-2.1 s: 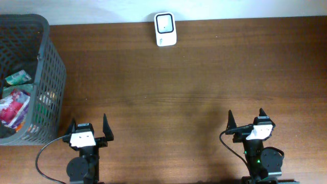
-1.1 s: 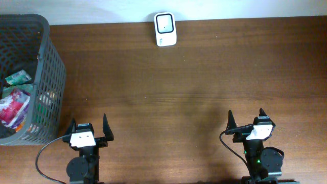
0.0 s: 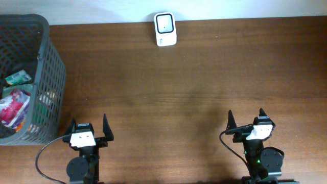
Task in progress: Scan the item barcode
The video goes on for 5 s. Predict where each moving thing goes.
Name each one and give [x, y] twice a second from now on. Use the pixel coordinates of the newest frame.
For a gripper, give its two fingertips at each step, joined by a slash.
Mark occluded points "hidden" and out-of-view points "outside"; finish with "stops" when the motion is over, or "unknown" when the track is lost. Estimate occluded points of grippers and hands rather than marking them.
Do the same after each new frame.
red and purple packet: [14, 108] [14, 108] [14, 108] [14, 108] [14, 108] [14, 108] [14, 108] [14, 108] [11, 104] [3, 79] [19, 31]
left gripper: [74, 118]/[105, 113] [74, 118]/[105, 113] [71, 109]/[108, 111] [66, 80]/[107, 88] [52, 61]/[88, 68] [29, 68]/[54, 72] [6, 76]/[19, 77] [9, 87]/[21, 88] [12, 92]/[23, 93] [1, 82]/[11, 82] outside

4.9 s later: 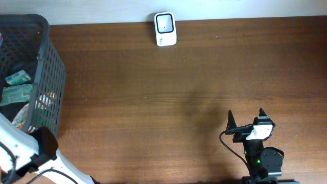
red and purple packet: [0, 39] [70, 13] [115, 36] [141, 60] [149, 71] stops
left gripper: outside [67, 7]/[73, 26] [118, 27]/[120, 45] [147, 48]/[147, 65] [157, 57]/[156, 75] [150, 41]/[150, 61] [90, 37]/[95, 52] [1, 49]/[12, 54] [8, 92]/[23, 78] [18, 98]/[29, 88] [20, 103]/[30, 92]

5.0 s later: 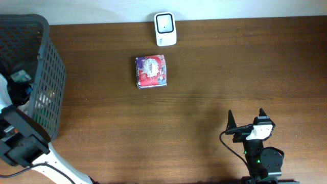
white tube with gold cap: [29, 110] [29, 110] [28, 108] [13, 87] [9, 36] [143, 32] [184, 75] [186, 82] [186, 82] [193, 72] [200, 62]
teal soft pouch: [18, 95] hidden [19, 89] stops
left gripper: [20, 103]/[30, 92] [22, 103]/[31, 92] [20, 106]/[28, 97] [6, 92]/[11, 78] outside [137, 30]/[143, 18] [198, 59]/[201, 43] [191, 64]/[193, 47] [193, 74]/[200, 63] [195, 73]/[206, 68] [199, 70]/[211, 69]

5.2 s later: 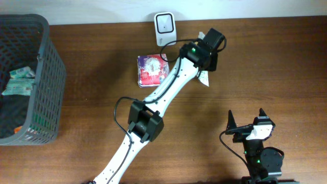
red and purple packet: [153, 71] [153, 71] [156, 71] [170, 72] [179, 73] [184, 75] stops
left gripper: [201, 70]/[214, 70] [168, 66]/[179, 63] [136, 66]/[145, 60] [152, 70]/[161, 62] [155, 66]/[162, 59] [121, 41]/[131, 39] [25, 17]/[38, 31] [3, 58]/[12, 69] [15, 68]/[25, 72] [20, 79]/[30, 77] [21, 89]/[30, 82]

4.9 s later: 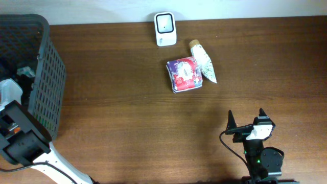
red and purple packet: [184, 75] [184, 75] [184, 75] [186, 74] [190, 74] stops
teal soft pouch: hidden hidden [140, 42] [163, 66] [167, 69] stops
small green tissue pack: [22, 73] [22, 74] [22, 74] [22, 74] [22, 74] [22, 74] [22, 74] [22, 74] [19, 56] [16, 39] [69, 39]
left gripper: [21, 89]/[30, 82] outside [139, 62]/[139, 44] [168, 79]/[169, 64] [170, 72]/[172, 56] [132, 69]/[136, 53] [69, 72]/[76, 58] [20, 78]/[29, 66] [16, 65]/[24, 54] [12, 52]/[19, 41] [66, 54]/[70, 39]

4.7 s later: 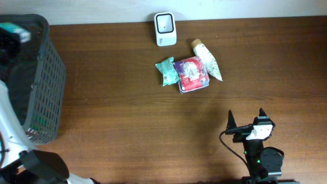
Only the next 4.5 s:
small green tissue pack: [14, 32] [106, 44] [150, 60] [154, 68] stops
small orange and white pack: [25, 131] [25, 131] [25, 131] [25, 131] [25, 131] [25, 131] hidden hidden [3, 90] [73, 51]
left gripper: [10, 47]/[17, 36] [103, 58]/[105, 41] [152, 69]/[152, 52] [154, 57]/[154, 40] [108, 33]/[103, 10] [20, 65]/[24, 51] [7, 94]/[15, 84] [15, 119]/[23, 111] [3, 104]/[7, 90] [73, 49]/[69, 31]

